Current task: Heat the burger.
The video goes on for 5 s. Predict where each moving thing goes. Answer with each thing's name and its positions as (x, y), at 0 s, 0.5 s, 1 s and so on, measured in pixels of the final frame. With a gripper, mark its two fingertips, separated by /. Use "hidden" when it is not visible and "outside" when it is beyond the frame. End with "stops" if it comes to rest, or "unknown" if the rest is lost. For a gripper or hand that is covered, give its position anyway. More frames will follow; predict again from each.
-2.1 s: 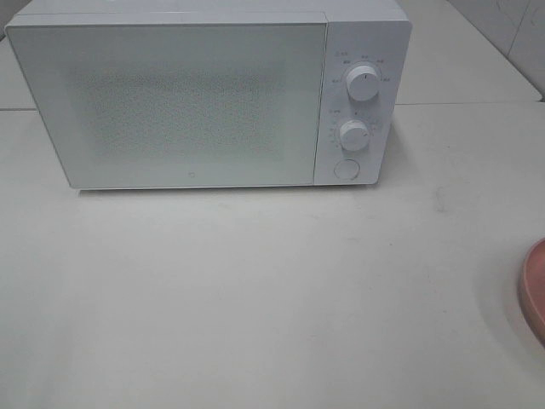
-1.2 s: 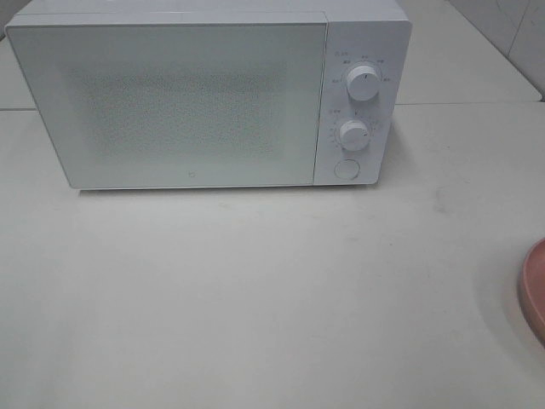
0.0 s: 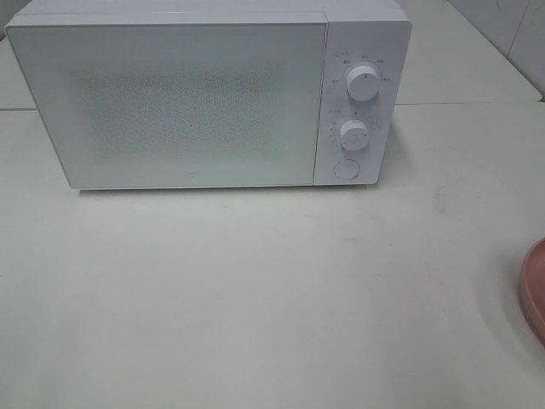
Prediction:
black robot gripper: outside outside outside (414, 175)/(481, 166) (382, 182)/(467, 177) (357, 186)/(454, 188) (361, 180)/(445, 198) (382, 178)/(419, 220) (393, 198)/(391, 213) (379, 189)/(377, 200) (365, 179)/(364, 187)

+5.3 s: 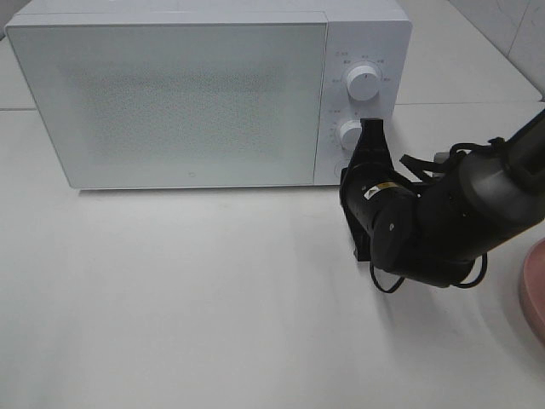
white microwave door: (181, 106) (181, 106) (181, 106) (177, 111) (160, 136) (143, 162) (126, 175) (118, 181) stops
black robot gripper: (356, 174)/(356, 180) (349, 170)/(349, 176) (347, 168)/(347, 173) (346, 167)/(346, 172) (346, 167)/(346, 172) (345, 167)/(345, 172) (346, 167)/(346, 172) (354, 170)/(354, 175) (364, 178)/(364, 184) (373, 200)/(369, 207) (398, 231)/(402, 234)

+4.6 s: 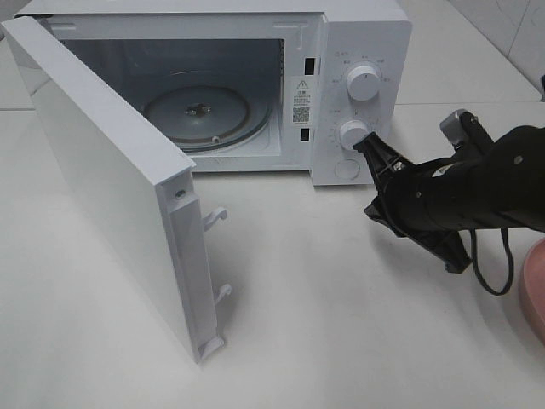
black robot gripper: (375, 205)/(370, 212) (404, 237)/(410, 239) (456, 300)/(467, 302) (473, 315)/(489, 313) (468, 314)/(514, 305) (474, 317)/(522, 305) (480, 320)/(530, 304) (485, 323)/(538, 304) (486, 331)/(540, 309) (521, 325)/(538, 317) (525, 324)/(537, 317)

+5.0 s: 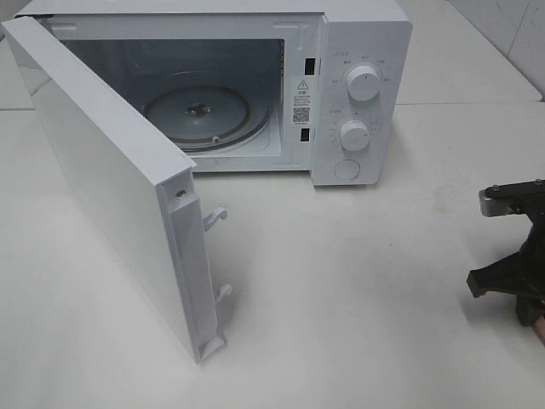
pink plate: (537, 290) hidden hidden hidden hidden hidden (537, 255) (531, 246) (500, 236) (457, 231) (422, 229)
burger: hidden hidden hidden hidden hidden hidden hidden (542, 194) (509, 190) (454, 183) (409, 176)
black robot gripper: (525, 324)/(537, 317) (531, 325)/(541, 317) (537, 324)/(543, 316) (541, 324)/(543, 315) outside outside outside outside (535, 254)/(533, 240) (511, 253)/(510, 239) (482, 253)/(482, 238)

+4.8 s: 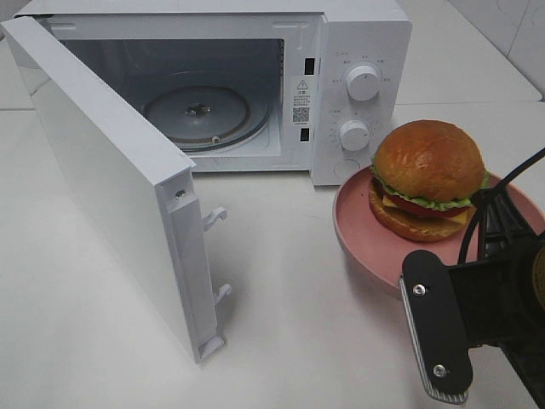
pink plate: (439, 232) (398, 225) (371, 221) (357, 217) (324, 197) (306, 187) (280, 174) (255, 167) (227, 164) (213, 155) (200, 144)
burger: (427, 180) (382, 171) (354, 166) (341, 165) (309, 150) (290, 144) (267, 128) (242, 126) (212, 125) (199, 123) (187, 117)
black robot gripper: (494, 253)/(494, 239) (464, 252)/(464, 238) (446, 248)/(447, 233) (433, 237)/(435, 223) (394, 210)/(397, 197) (375, 201)/(377, 187) (350, 185)/(353, 171) (318, 176)/(320, 164) (287, 168)/(289, 156) (267, 158)/(269, 146) (249, 145)/(250, 134)

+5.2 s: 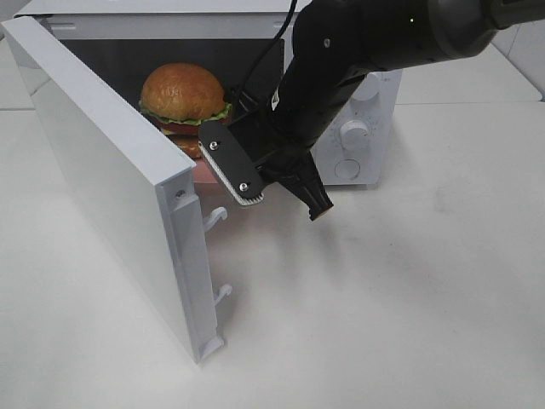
pink plate: (195, 136) (190, 127) (188, 121) (188, 119) (188, 116) stops
burger: (184, 111) (181, 100) (182, 89) (182, 87) (183, 85) (183, 82) stops
black robot gripper: (243, 138)/(244, 127) (236, 129)/(237, 118) (234, 123)/(235, 112) (233, 122)/(234, 110) (232, 120)/(233, 109) (232, 120)/(233, 105) (231, 129)/(234, 94) (230, 143)/(235, 80) (228, 155)/(239, 70) (244, 161)/(257, 61) (278, 182)/(298, 68)

